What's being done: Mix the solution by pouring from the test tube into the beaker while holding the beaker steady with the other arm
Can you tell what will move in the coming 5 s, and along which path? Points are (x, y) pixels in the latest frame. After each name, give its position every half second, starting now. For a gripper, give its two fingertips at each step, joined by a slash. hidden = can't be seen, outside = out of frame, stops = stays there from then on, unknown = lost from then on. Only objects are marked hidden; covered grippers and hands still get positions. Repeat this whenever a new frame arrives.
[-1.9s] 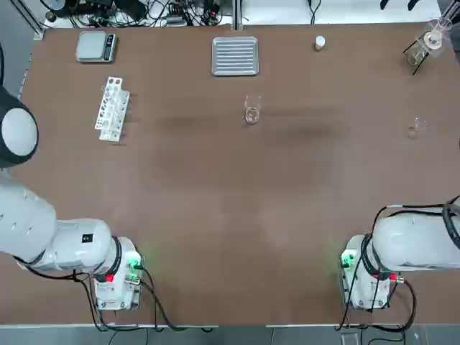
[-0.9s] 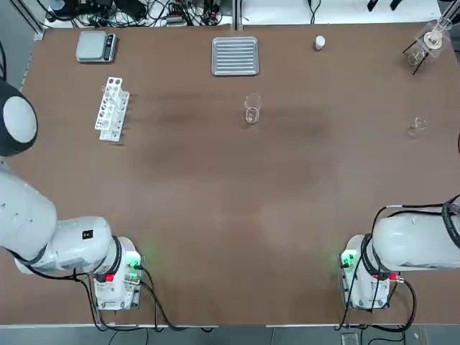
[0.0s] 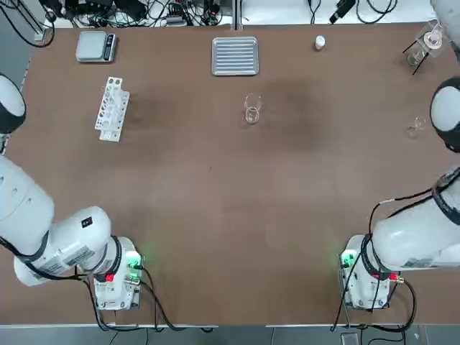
left gripper: (71, 18)/(78, 0) (78, 37)/(84, 12) (84, 61)/(90, 44) (94, 81)/(101, 61) (100, 99)/(106, 77) (106, 103)/(111, 87) (109, 101)/(113, 89) (111, 99)/(113, 92) (111, 98)/(114, 91) (110, 95)/(111, 89) (108, 92)/(109, 86)
right gripper: (331, 22)/(327, 0) (316, 47)/(319, 27) (293, 73)/(294, 58) (283, 95)/(282, 75) (275, 108)/(273, 88) (267, 116)/(267, 96) (262, 119)/(262, 98) (261, 120)/(261, 100) (259, 125)/(261, 105) (257, 125)/(259, 106) (255, 125)/(258, 106)

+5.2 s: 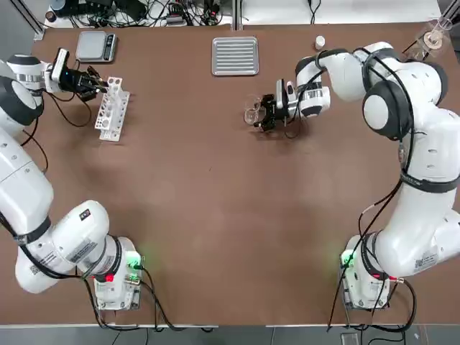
clear glass test tube: (106, 91) (104, 88) (103, 85) (101, 79) (110, 71) (132, 63) (157, 57) (172, 55) (190, 65) (206, 76) (218, 83)
left gripper: (107, 91)/(109, 85) (105, 87)/(106, 81) (103, 83)/(104, 77) (101, 77)/(103, 71) (111, 67)/(113, 61) (135, 58)/(138, 52) (160, 51)/(163, 44) (176, 49)/(179, 41) (196, 61)/(199, 53) (214, 73)/(216, 66) (225, 84)/(228, 76)

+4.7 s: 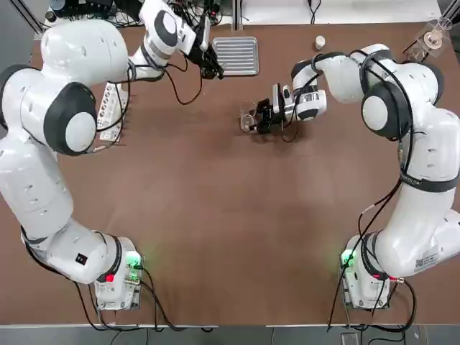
clear glass test tube: (213, 80) (222, 86) (225, 89) (228, 92) (229, 93) (229, 95) (230, 97) (230, 98) stops
left gripper: (220, 78)/(223, 71) (229, 87)/(231, 80) (231, 90)/(234, 83) (234, 93)/(237, 87) (236, 94)/(239, 88) (236, 96)/(239, 89) (236, 98)/(239, 92) (236, 101)/(239, 94) (236, 102)/(239, 96) stops

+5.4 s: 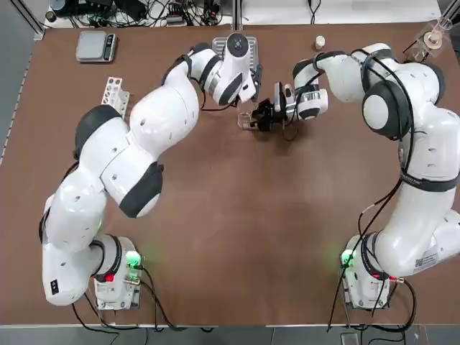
clear glass test tube: (233, 103) (234, 104) (234, 103) (236, 101) hidden hidden hidden (236, 100) (229, 91) (211, 68) (185, 46)
left gripper: (236, 106)/(241, 101) (237, 109)/(241, 103) (237, 107)/(242, 102) (238, 106)/(243, 101) (239, 108)/(244, 103) (240, 108)/(245, 103) (240, 108)/(245, 103) (240, 106)/(245, 101) (233, 96)/(238, 90) (218, 72)/(222, 65) (194, 48)/(197, 40)

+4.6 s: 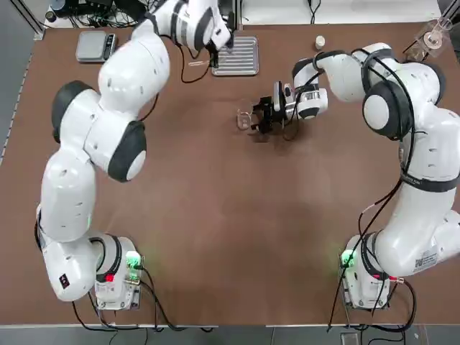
clear glass test tube: (207, 63) (179, 42) (154, 45) (135, 55) (115, 65) (96, 75) (96, 83) (97, 87) (99, 89) (102, 90) (106, 93)
left gripper: (215, 66)/(218, 58) (189, 43)/(192, 35) (160, 44)/(163, 37) (139, 54)/(143, 47) (119, 64)/(122, 57) (99, 75)/(102, 67) (98, 83)/(101, 75) (98, 86)/(101, 79) (99, 88)/(101, 81) (103, 90)/(104, 83) (106, 92)/(108, 86)
right gripper: (252, 127)/(252, 108) (252, 125)/(253, 105) (256, 116)/(257, 97) (268, 105)/(270, 86) (279, 94)/(282, 76) (291, 83)/(295, 65) (296, 57)/(303, 40) (303, 37)/(308, 20) (326, 20)/(315, 9) (345, 11)/(324, 6) (363, 7)/(339, 3)

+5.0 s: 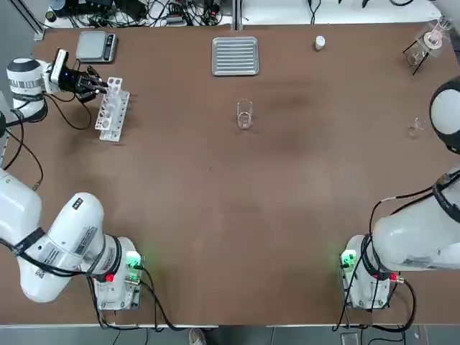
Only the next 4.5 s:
left gripper: (106, 92)/(108, 86) (108, 93)/(109, 87) (109, 95)/(110, 88) (110, 96)/(111, 90) (111, 97)/(112, 90) (111, 97)/(113, 90) (111, 98)/(113, 89) (106, 100)/(109, 79) (93, 94)/(97, 69) (75, 68)/(81, 42)
right gripper: (363, 7)/(339, 3) outside outside (396, 9)/(367, 6) stops

